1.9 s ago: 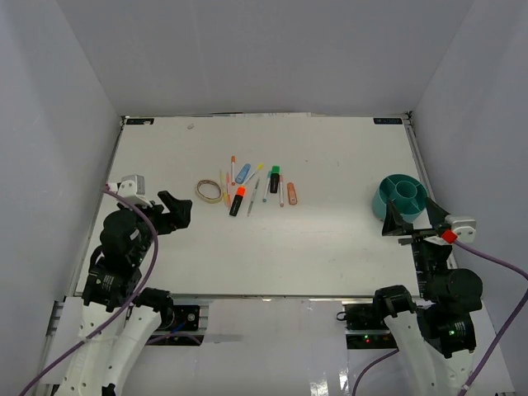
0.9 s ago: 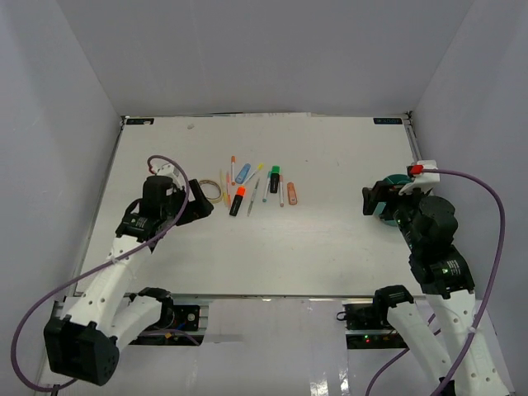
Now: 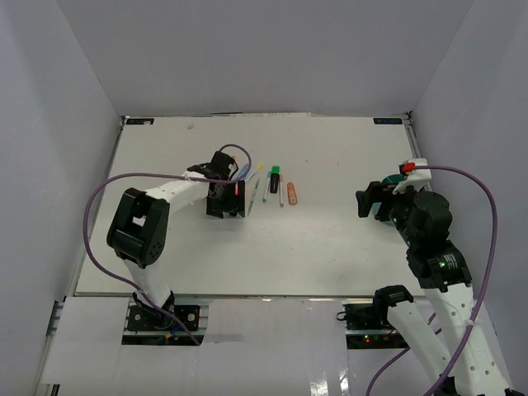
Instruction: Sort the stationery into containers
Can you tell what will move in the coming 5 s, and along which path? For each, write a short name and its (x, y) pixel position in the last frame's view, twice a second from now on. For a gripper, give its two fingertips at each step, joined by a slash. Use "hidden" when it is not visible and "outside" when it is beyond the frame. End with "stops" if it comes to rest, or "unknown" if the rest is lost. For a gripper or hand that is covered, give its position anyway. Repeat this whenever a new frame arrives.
black highlighter with orange cap: (237, 201) (237, 201) (237, 201) (238, 200) (244, 198) (272, 187) (276, 195) (276, 196) (289, 188) hidden hidden
robot's left gripper: (224, 217)/(244, 215) (227, 211)/(246, 210) (234, 211)/(242, 212) (237, 214)/(240, 214) (239, 207)/(242, 208) (265, 202)/(266, 204) (270, 209)/(271, 212) (271, 212)/(271, 214) (266, 199)/(272, 219) (231, 182)/(254, 192) (213, 180)/(239, 187)
robot's right gripper: (357, 192)/(386, 189) (357, 193)/(387, 190) (357, 194)/(386, 191) (356, 195)/(384, 192) (337, 193)/(362, 185) (298, 189)/(313, 173) (282, 194)/(288, 177) (279, 192)/(280, 186) (292, 183)/(294, 180) (397, 165)/(403, 165) (440, 180)/(445, 182)

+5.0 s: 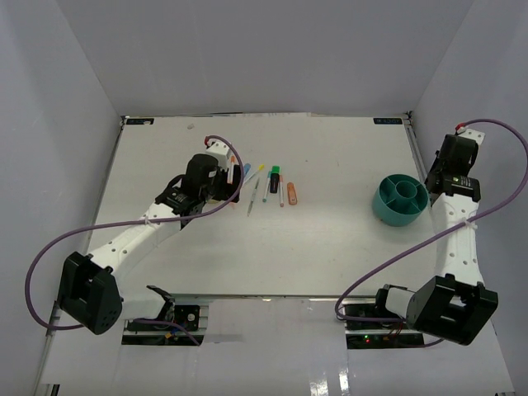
black highlighter with green cap: (275, 179) (275, 179) (275, 179) (275, 179) (275, 179) hidden hidden hidden (275, 181) (277, 169) (280, 165)
robot's left gripper: (213, 180)/(239, 187) (213, 179)/(239, 186) (213, 180)/(239, 186) (216, 183)/(242, 188) (249, 183)/(272, 183) (266, 187)/(280, 187) (267, 191)/(278, 191) (268, 188)/(280, 188) (270, 186)/(277, 186) (270, 184)/(277, 185) (271, 167)/(277, 172)
robot's right gripper: (440, 181)/(445, 183) (429, 184)/(434, 186) (420, 185)/(431, 190) (409, 171)/(434, 181) (387, 154)/(416, 160) (358, 172)/(386, 172) (353, 177)/(381, 176) (353, 178)/(380, 177) (353, 180)/(380, 178) (350, 179)/(378, 176) (323, 154)/(347, 148)

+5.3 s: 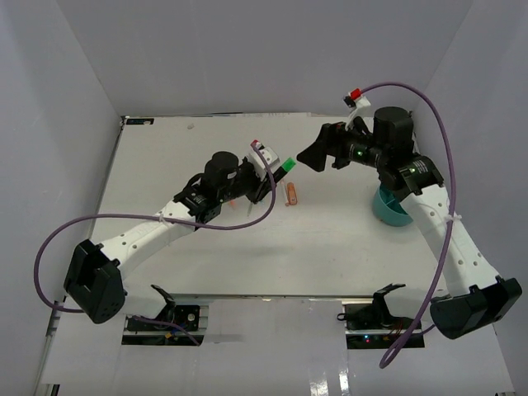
black highlighter with green cap: (281, 172) (276, 179) (281, 178) (321, 180) (405, 187) (434, 198) (428, 197) hidden hidden hidden hidden
robot's left gripper: (271, 178)/(276, 184) (270, 181)/(274, 188) (269, 180)/(274, 188) (255, 165)/(275, 187) (240, 165)/(264, 179) (233, 162)/(259, 174) (233, 161)/(258, 174) (233, 161)/(258, 174) (233, 161)/(258, 174) (234, 163)/(259, 175) (244, 176)/(268, 184)
robot's right gripper: (298, 156)/(319, 149) (274, 169)/(292, 163) (277, 167)/(280, 166) (317, 163)/(321, 162) (424, 176)/(429, 178) (441, 188)/(446, 190) (433, 187)/(438, 189) (429, 185)/(434, 187) (421, 185)/(437, 192) (410, 168)/(436, 177) (335, 165)/(361, 164)

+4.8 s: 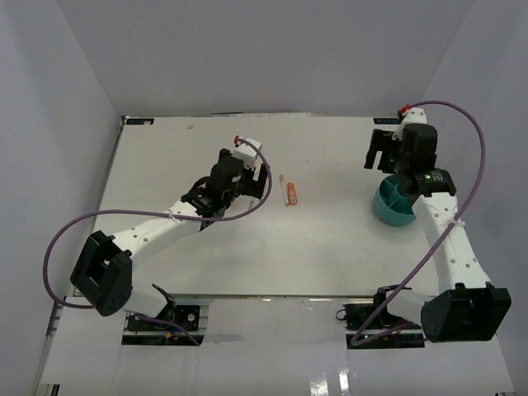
translucent blue correction tape: hidden hidden hidden hidden (243, 173) (243, 173) (243, 173) (243, 172) (252, 166) (277, 174) (287, 183)
robot's left gripper: (238, 168)/(263, 178) (247, 187)/(271, 193) (250, 196)/(272, 199) (240, 190)/(259, 192) (236, 159)/(251, 162) (239, 168)/(252, 171) (238, 172)/(249, 175) (240, 172)/(246, 174) (247, 162)/(253, 165) (279, 181)/(283, 187) (287, 180)/(291, 187)
robot's right gripper: (369, 155)/(396, 158) (312, 185)/(336, 182) (314, 197)/(338, 192) (314, 203)/(338, 198) (313, 206)/(337, 200) (313, 209)/(336, 202) (314, 212)/(337, 205) (314, 210)/(338, 204) (309, 200)/(331, 193) (293, 177)/(314, 171) (288, 180)/(306, 176)

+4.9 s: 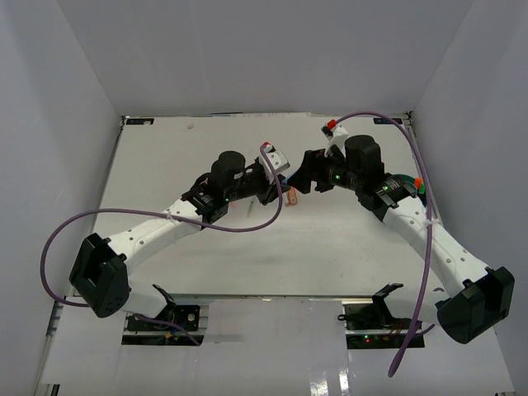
translucent blue correction tape: (286, 182) (289, 185) (290, 185) (333, 178) (393, 178) (395, 178) (395, 178) (393, 180) (390, 182) hidden hidden
robot's left gripper: (287, 180)/(291, 187) (288, 183)/(292, 191) (288, 181)/(293, 191) (263, 171)/(283, 189) (232, 176)/(257, 184) (226, 175)/(251, 182) (226, 177)/(251, 184) (226, 178)/(251, 185) (260, 178)/(285, 178) (289, 193)/(306, 192) (286, 199)/(300, 198)
robot's right gripper: (288, 180)/(306, 176) (288, 179)/(298, 177) (290, 180)/(292, 179) (335, 172)/(339, 172) (399, 169)/(403, 170) (404, 167)/(408, 168) (401, 169)/(406, 172) (393, 171)/(407, 177) (382, 151)/(408, 161) (355, 180)/(378, 185) (352, 184)/(376, 189)

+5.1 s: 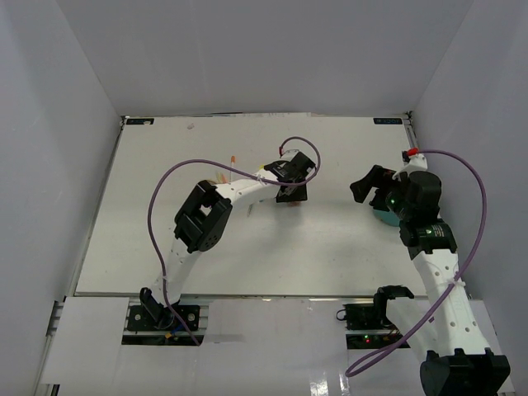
translucent orange correction tape: (292, 194) (292, 194) (292, 194) (292, 194) (292, 194) hidden (302, 187) (295, 195) (296, 197) hidden (408, 173)
robot's left gripper: (286, 199)/(300, 198) (285, 195)/(298, 194) (290, 185)/(303, 185) (288, 192)/(300, 192) (289, 195)/(297, 195) (287, 204)/(294, 206) (296, 192)/(301, 198) (295, 197)/(298, 205) (294, 196)/(298, 204) (277, 179)/(298, 198) (260, 176)/(284, 189)
robot's right gripper: (352, 184)/(376, 190) (351, 186)/(374, 191) (351, 187)/(374, 191) (349, 190)/(373, 194) (349, 191)/(373, 195) (342, 194)/(364, 195) (322, 191)/(339, 188) (300, 191)/(312, 188) (298, 193)/(299, 192) (343, 165)/(347, 165) (406, 168)/(410, 169)

